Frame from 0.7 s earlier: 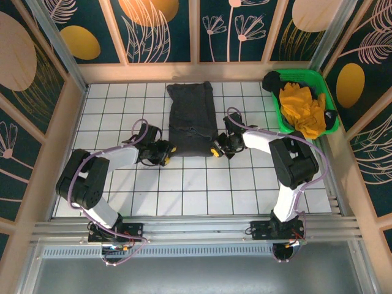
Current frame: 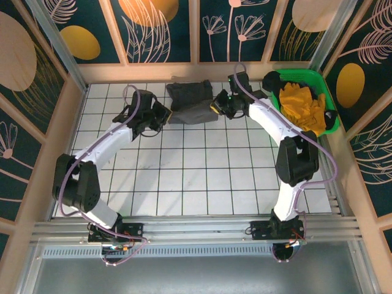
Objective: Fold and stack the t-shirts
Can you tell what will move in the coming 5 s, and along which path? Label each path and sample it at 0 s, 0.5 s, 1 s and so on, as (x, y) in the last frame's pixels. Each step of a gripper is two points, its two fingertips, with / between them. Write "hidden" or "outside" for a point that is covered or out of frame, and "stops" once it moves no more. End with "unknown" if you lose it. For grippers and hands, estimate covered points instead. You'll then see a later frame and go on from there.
dark gray t-shirt: (192, 103) (188, 125) (186, 136) (189, 123) (188, 115) (187, 113) (187, 113) (187, 113) (172, 108) (151, 106) (131, 104)
robot's left gripper: (163, 112)/(163, 112) (158, 166)/(158, 166) (155, 162)/(155, 162) (158, 119)/(158, 119) (158, 99)/(158, 99) (145, 104)/(152, 95) (187, 124)/(191, 111) (196, 123)/(198, 110) (185, 119)/(185, 118) (127, 115)/(127, 115) (110, 118)/(123, 103)
robot's right gripper: (225, 103)/(225, 104) (221, 158)/(221, 158) (216, 161)/(216, 162) (220, 111)/(220, 111) (217, 91)/(218, 92) (220, 84)/(227, 93) (238, 99)/(244, 111) (243, 100)/(248, 112) (245, 104)/(250, 116) (246, 103)/(251, 115) (245, 97)/(254, 114)

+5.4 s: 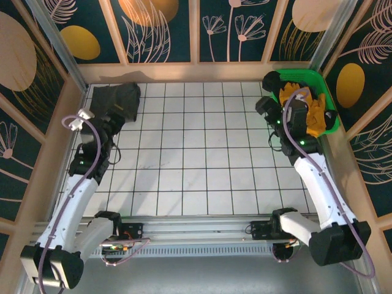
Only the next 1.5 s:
robot's left gripper: (90, 127)/(108, 111) (90, 155)/(112, 149) (91, 144)/(113, 137) (90, 142)/(112, 134)
robot's right gripper: (282, 99)/(294, 118) (281, 140)/(301, 152) (281, 131)/(300, 142) (283, 130)/(301, 141)

